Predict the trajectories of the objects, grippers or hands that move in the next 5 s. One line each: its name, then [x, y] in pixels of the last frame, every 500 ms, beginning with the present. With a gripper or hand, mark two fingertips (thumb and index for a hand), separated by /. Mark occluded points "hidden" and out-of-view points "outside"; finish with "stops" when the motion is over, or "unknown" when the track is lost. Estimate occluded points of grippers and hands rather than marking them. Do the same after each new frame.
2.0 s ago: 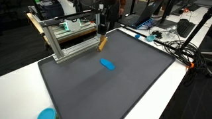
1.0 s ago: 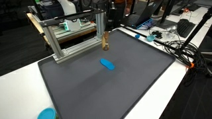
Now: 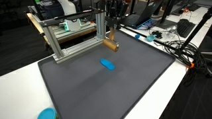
wooden dough roller: [111, 42] [112, 45] [112, 47] [109, 52] [108, 56] [107, 58] [106, 59] [106, 59] [105, 59] [105, 61] [105, 61]
gripper: [116, 24]/[111, 22] [117, 25]/[111, 23] [118, 30]/[110, 29] [112, 40]/[106, 37] [111, 44]/[105, 41] [109, 45]/[103, 42] [108, 49]/[102, 46] [108, 48]/[103, 45] [106, 48]/[101, 44] [106, 50]/[101, 47] [106, 51]/[101, 48]

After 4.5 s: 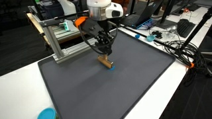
wooden dough roller: [105, 61] [105, 61] [105, 61] [106, 61] [106, 60] [107, 60] [109, 58] [111, 56] [112, 53] [113, 52] [112, 55]
gripper: [106, 50]/[101, 46] [106, 51]/[101, 48] [106, 51]/[101, 47] [107, 50]/[102, 47] [108, 50]/[102, 47] [109, 49]/[103, 46] [110, 49]/[104, 45] [112, 47]/[107, 44] [114, 42]/[108, 40] [114, 39]/[108, 36] [113, 43]/[108, 40]

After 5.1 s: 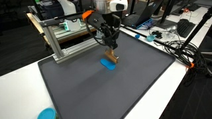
wooden dough roller: [112, 56] [107, 59] [106, 60] [104, 61] [101, 62] [101, 61] [103, 45] [103, 31] [100, 34] [95, 36] [96, 32]
human hand: outside outside outside outside outside [124, 14]/[125, 16] [124, 15]/[125, 17] [125, 14]/[126, 16] [120, 9]/[121, 12] [123, 9]/[124, 11] outside
gripper: [112, 44]/[107, 41] [108, 48]/[104, 44] [108, 50]/[104, 45] [106, 50]/[103, 46] [104, 51]/[101, 47] [103, 51]/[99, 46] [102, 27]/[99, 24] [102, 9]/[100, 7] [98, 15]/[99, 12] [89, 20]/[93, 17] [91, 14]/[96, 12]

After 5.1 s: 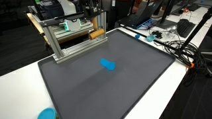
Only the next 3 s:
wooden dough roller: [96, 31] [95, 30] [96, 27] [94, 27] [92, 27] stops
gripper: [90, 14]/[95, 12] [89, 12]/[94, 11] [91, 9]/[96, 8] [89, 9]/[95, 8] [88, 10]/[93, 10] [87, 10]/[92, 9] [83, 7]/[93, 5]

